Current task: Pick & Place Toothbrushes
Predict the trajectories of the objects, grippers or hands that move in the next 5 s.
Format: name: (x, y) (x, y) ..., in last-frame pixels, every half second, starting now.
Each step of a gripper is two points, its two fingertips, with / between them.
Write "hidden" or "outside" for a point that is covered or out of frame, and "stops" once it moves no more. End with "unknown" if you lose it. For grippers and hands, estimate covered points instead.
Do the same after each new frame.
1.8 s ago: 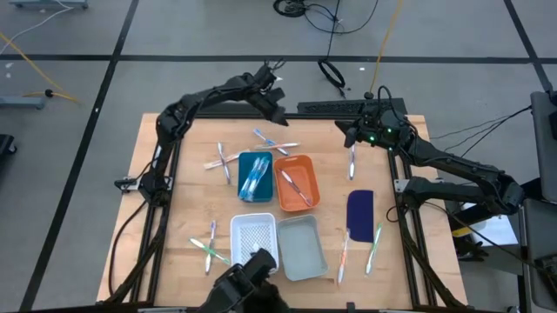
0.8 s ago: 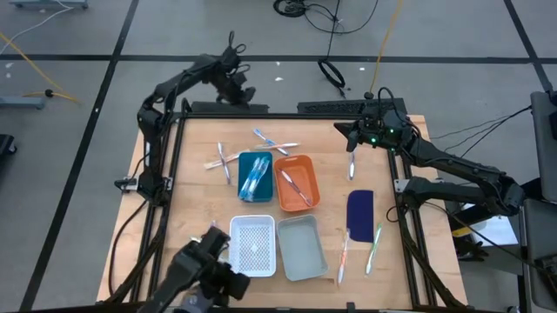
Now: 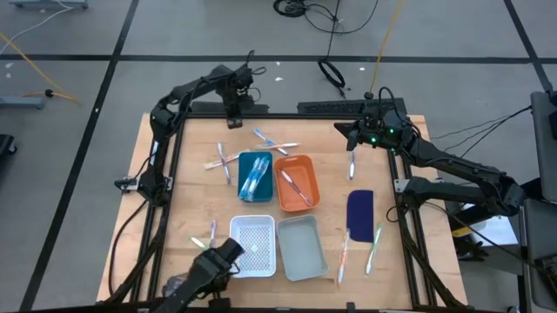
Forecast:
robot's left gripper: (235, 122)/(235, 122) (234, 122)/(234, 122) (236, 121)/(236, 121) (228, 130)/(228, 130) (215, 146)/(215, 146) (221, 150)/(221, 150) (222, 146)/(222, 146) (210, 149)/(213, 149) (208, 153)/(214, 155) (221, 145)/(227, 146) (218, 152)/(230, 152)

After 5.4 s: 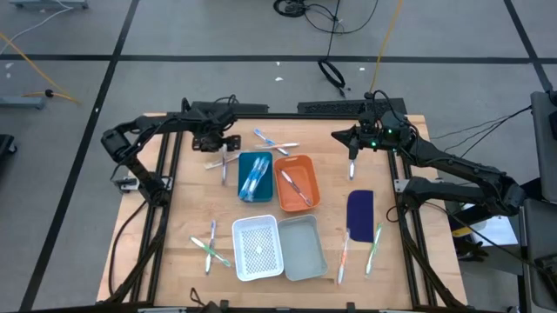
wrapped purple toothbrush: (225, 163) (222, 163) (217, 157) (223, 142) (246, 131) (270, 152) (289, 168) (296, 181) (296, 186) stops
robot's left gripper: (216, 151)/(231, 151) (219, 154)/(226, 154) (218, 148)/(218, 148) (217, 127)/(217, 127) (247, 116)/(247, 116) (270, 136)/(270, 136) (291, 148)/(291, 148) (296, 167)/(296, 167) (290, 173)/(290, 172) stops
robot's right gripper: (331, 134)/(331, 134) (331, 134)/(331, 134) (331, 134)/(331, 134) (331, 134)/(331, 134) (331, 134)/(331, 134) (339, 128)/(339, 128) (355, 136)/(355, 136) (358, 142)/(358, 142) (358, 147)/(358, 147) stops

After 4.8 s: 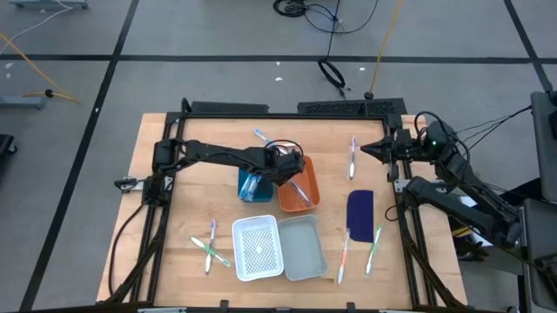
wrapped purple toothbrush: (211, 248) (211, 248) (211, 248) (211, 248) (211, 248) (211, 248) (211, 248) (211, 247) (213, 246) (214, 241) (213, 235)
robot's left gripper: (291, 176)/(292, 176) (291, 176)/(294, 173) (294, 170)/(302, 164) (276, 185)/(285, 181) (236, 214)/(246, 211) (209, 232)/(219, 231) (205, 236)/(214, 234) (209, 238)/(218, 236) (211, 233)/(212, 233) (211, 230)/(211, 229) (214, 221)/(214, 221)

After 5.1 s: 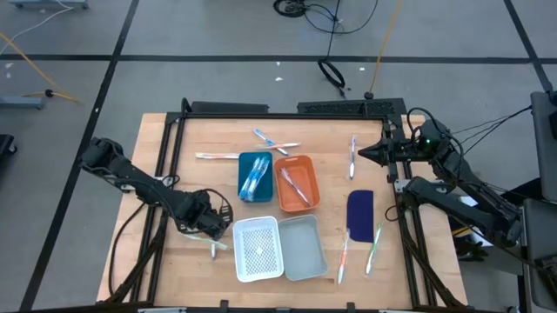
wrapped purple toothbrush: (213, 234) (214, 223) (213, 212) (214, 209) (216, 207) hidden hidden hidden (283, 179) (289, 168) (297, 168)
wrapped green toothbrush: (206, 241) (205, 239) (207, 236) (204, 232) hidden hidden (199, 229) stops
robot's left gripper: (214, 221)/(214, 221) (213, 212)/(213, 212) (216, 204)/(216, 204) (217, 199)/(217, 199) (219, 191)/(219, 191) (226, 198)/(226, 198) (233, 192)/(233, 192) (265, 178)/(265, 178) (282, 184)/(282, 184) (277, 145)/(277, 145) (296, 159)/(296, 159)

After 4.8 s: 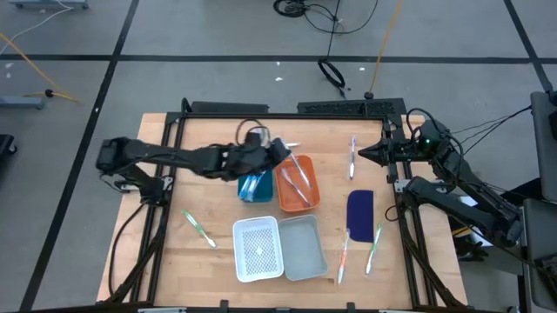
wrapped purple toothbrush: (297, 165) (297, 173) (297, 178) (298, 180) (298, 183) stops
robot's left gripper: (292, 150)/(292, 150) (297, 169)/(297, 169) (294, 164)/(294, 164) (292, 165)/(292, 165) (294, 172)/(294, 172) (297, 176)/(298, 175) (295, 181)/(301, 174) (281, 153)/(290, 151) (269, 142)/(279, 147) (247, 151)/(253, 157) (222, 152)/(225, 159)
robot's right gripper: (358, 153)/(358, 153) (358, 153)/(358, 153) (358, 153)/(358, 153) (358, 153)/(358, 153) (359, 154)/(359, 154) (359, 154)/(359, 154) (359, 154)/(359, 154) (357, 155)/(357, 155) (346, 146)/(346, 146) (343, 140)/(343, 140) (342, 149)/(342, 149)

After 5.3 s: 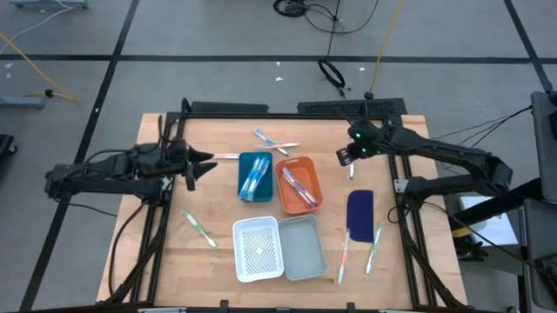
wrapped purple toothbrush: (352, 158) (352, 158) (352, 158) (352, 158) (353, 158) (346, 143) (331, 139) (315, 147) (306, 163) (297, 179) (298, 185)
robot's right gripper: (347, 151)/(347, 151) (345, 155)/(353, 153) (348, 154)/(358, 153) (349, 155)/(359, 154) (352, 155)/(354, 155) (347, 139)/(348, 139) (324, 127)/(324, 127) (315, 146)/(315, 146) (301, 165)/(301, 165) (294, 175)/(294, 175) (294, 181)/(294, 181)

